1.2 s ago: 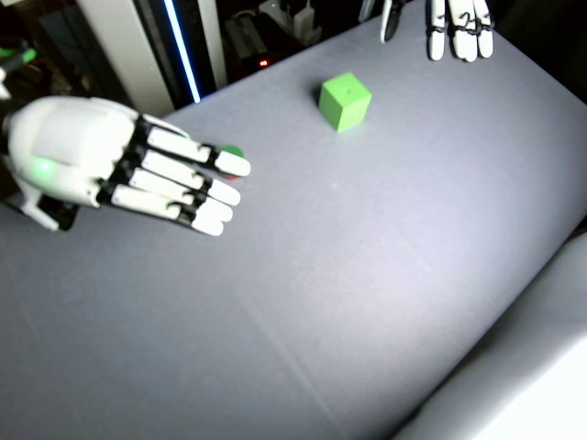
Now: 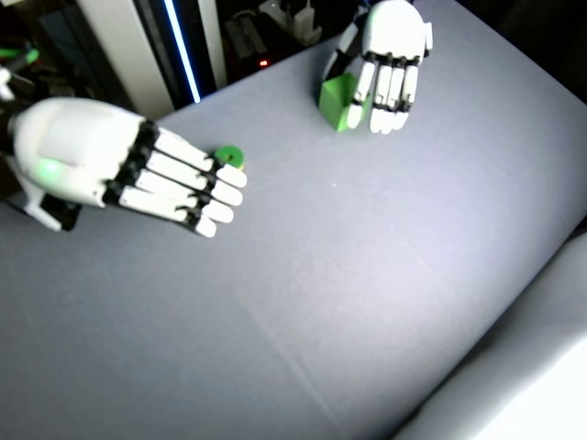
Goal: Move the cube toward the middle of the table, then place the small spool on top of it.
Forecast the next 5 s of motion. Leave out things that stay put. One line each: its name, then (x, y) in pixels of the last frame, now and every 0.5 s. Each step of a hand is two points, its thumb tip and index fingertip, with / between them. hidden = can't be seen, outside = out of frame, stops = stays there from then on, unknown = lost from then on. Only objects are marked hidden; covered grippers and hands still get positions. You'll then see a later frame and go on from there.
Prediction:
green cube: (345, 102) (355, 115) (379, 143) (355, 171) (351, 180) stops
left robot hand: (187, 148)/(244, 181) (191, 150)/(243, 183) (193, 152)/(246, 184) (205, 148)/(260, 173) (210, 143)/(267, 160) (212, 137)/(271, 142) (216, 137)/(275, 136) (221, 144)/(268, 145) (221, 154)/(257, 158) (234, 149)/(274, 153) (247, 145)/(292, 148)
right robot hand: (327, 81)/(352, 126) (345, 92)/(353, 142) (370, 117)/(379, 170) (348, 145)/(355, 201) (351, 143)/(366, 196) (369, 102)/(404, 134) (388, 45)/(445, 54) (391, 37)/(454, 42) (392, 34)/(458, 33) stops

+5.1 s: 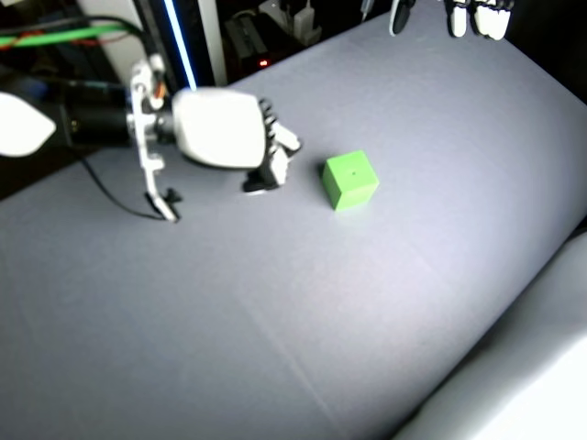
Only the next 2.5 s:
small multicolored spool: hidden hidden (344, 164) (349, 170) stops
left robot hand: (249, 144)/(295, 147) (295, 152)/(338, 152) (331, 159)/(372, 157) (336, 166)/(374, 163) (332, 159)/(411, 147) (352, 96)/(437, 62)
right robot hand: (394, 34)/(459, 36) (395, 35)/(458, 37) (395, 36)/(457, 37) (395, 36)/(460, 37) (397, 37)/(460, 38) (399, 31)/(469, 24)

